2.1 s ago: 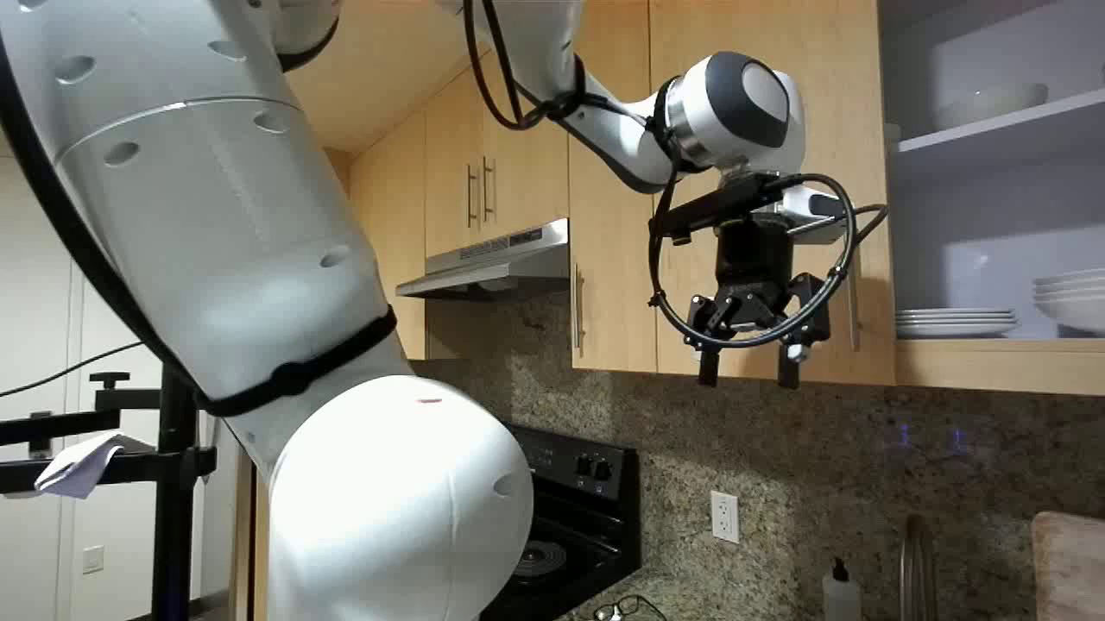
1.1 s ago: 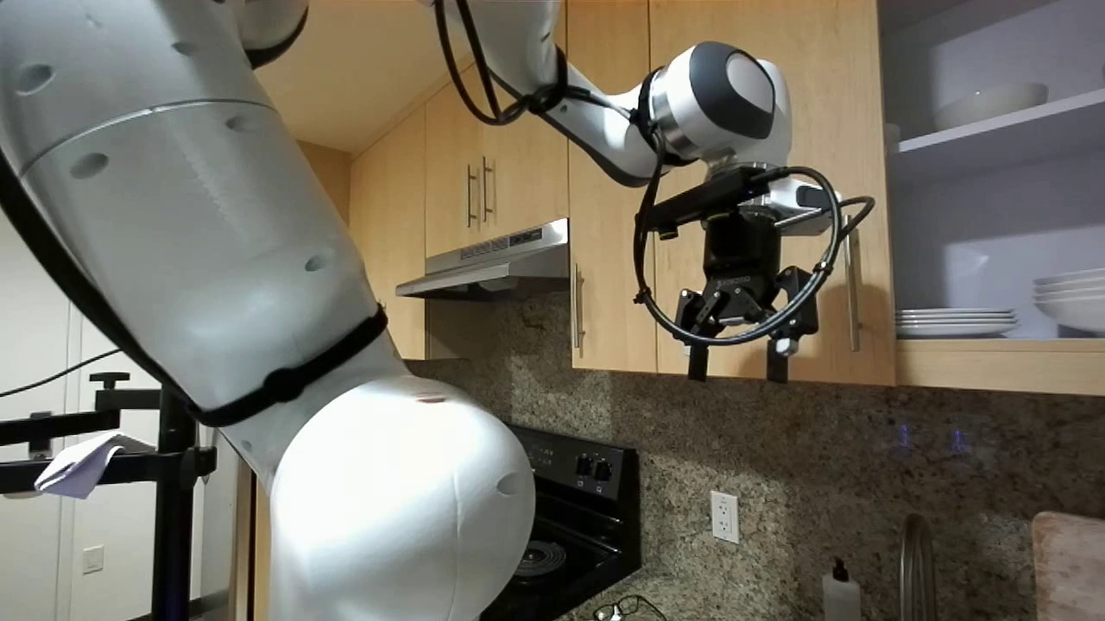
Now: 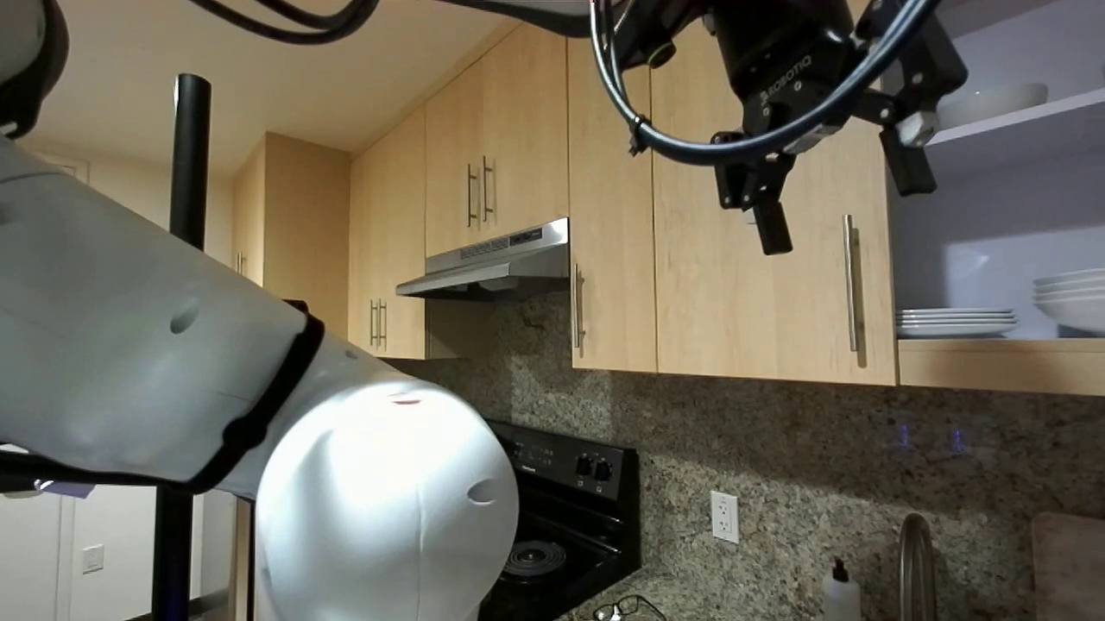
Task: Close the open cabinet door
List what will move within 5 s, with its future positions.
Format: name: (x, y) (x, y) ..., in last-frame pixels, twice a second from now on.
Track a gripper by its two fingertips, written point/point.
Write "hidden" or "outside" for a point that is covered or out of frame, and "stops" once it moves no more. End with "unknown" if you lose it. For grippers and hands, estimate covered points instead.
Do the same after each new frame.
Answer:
light wooden cabinet door: hidden hidden hidden hidden hidden hidden hidden hidden hidden (1074, 214) (1039, 209)
gripper: (915, 196)/(788, 252) (930, 182)/(803, 243) outside/(931, 128) outside outside outside outside outside outside outside outside/(1055, 11)

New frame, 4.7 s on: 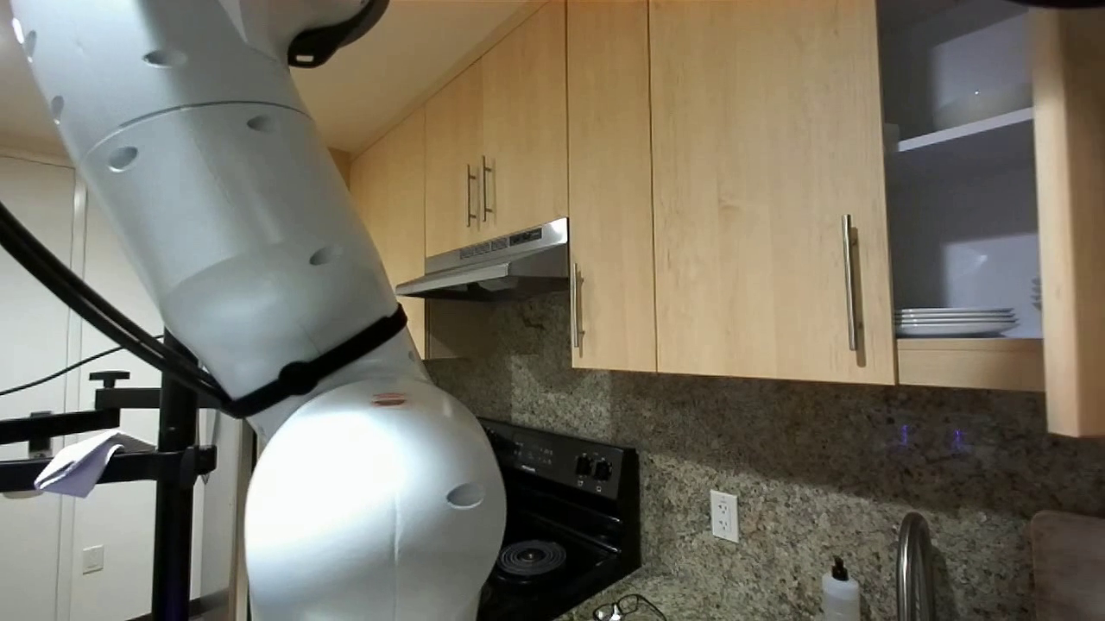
light wooden cabinet door: (1074, 214) (1013, 205) (1001, 200) stops
gripper: outside (1077, 22)/(962, 61) (960, 111)/(879, 133) (944, 135)/(870, 155) (933, 136)/(860, 156) (938, 135)/(863, 159) (951, 134)/(873, 167) (949, 158)/(869, 190) (933, 187)/(850, 216) (928, 224)/(839, 252) (943, 242)/(846, 274)

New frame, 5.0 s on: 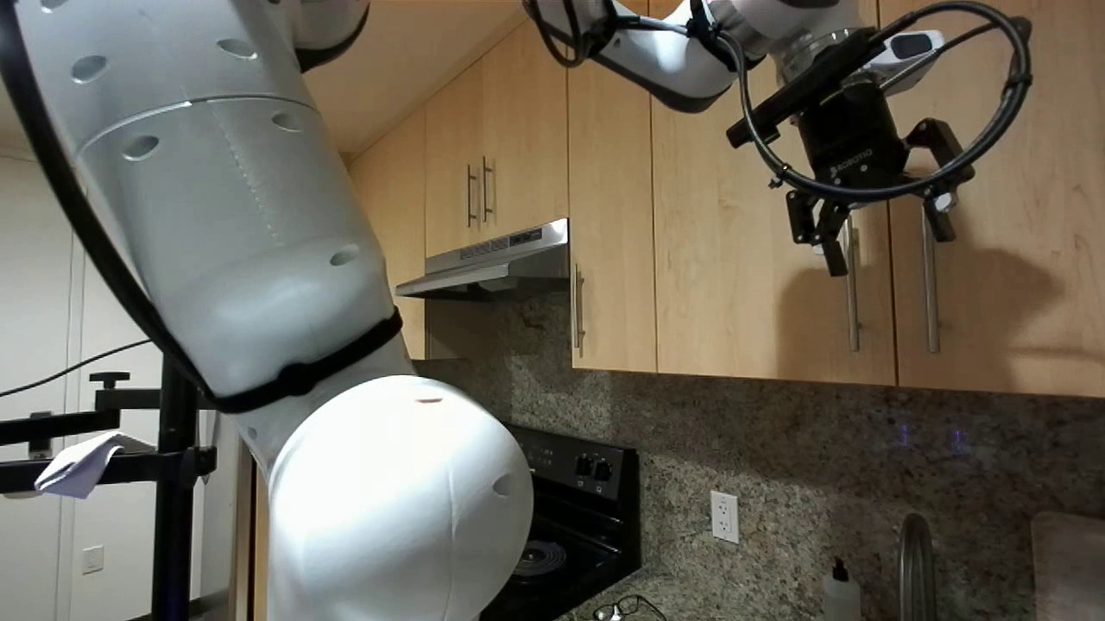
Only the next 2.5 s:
gripper: (943, 242)/(846, 274) (921, 276)/(826, 303) (893, 296)/(798, 319) (873, 322)/(777, 337) (851, 356)/(757, 358) (842, 373)/(746, 371)

